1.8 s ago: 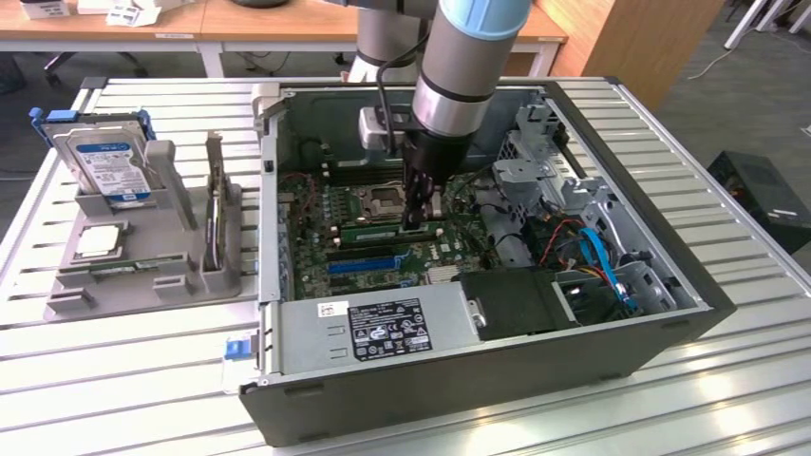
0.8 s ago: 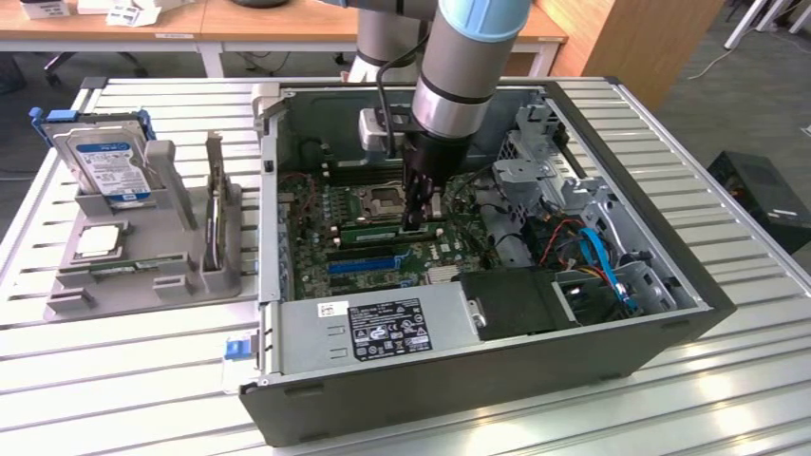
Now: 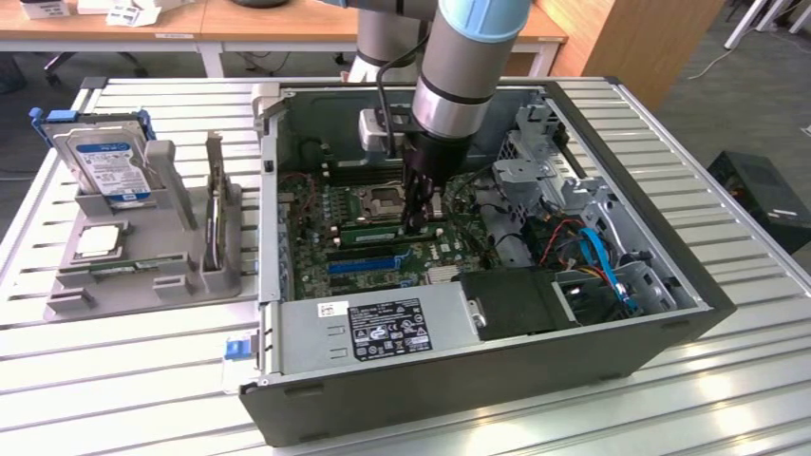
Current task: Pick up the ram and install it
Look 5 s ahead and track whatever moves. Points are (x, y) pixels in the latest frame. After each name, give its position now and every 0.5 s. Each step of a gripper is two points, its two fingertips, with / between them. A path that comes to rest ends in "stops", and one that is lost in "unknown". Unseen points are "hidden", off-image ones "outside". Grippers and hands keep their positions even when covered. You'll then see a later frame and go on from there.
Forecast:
black robot gripper: (412, 236)/(411, 224) (413, 234)/(411, 223) (413, 232)/(411, 220) (414, 225)/(412, 213) (416, 215)/(413, 205) (417, 208)/(415, 198) (419, 201)/(416, 191) (420, 194)/(418, 184) (421, 188)/(419, 178) (422, 183)/(420, 173) (423, 181)/(420, 171)

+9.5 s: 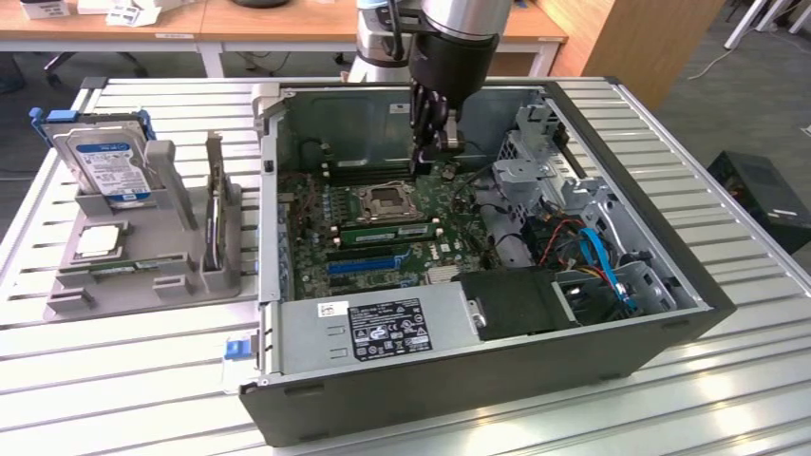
black robot gripper: (422, 175)/(422, 172) (425, 175)/(425, 172) (428, 175)/(428, 172) (434, 175)/(434, 172) (439, 175)/(439, 172) (444, 175)/(444, 172) (449, 175)/(449, 172) (451, 176)/(451, 174) (450, 178)/(450, 176) (450, 181)/(450, 178) (448, 185)/(448, 182)

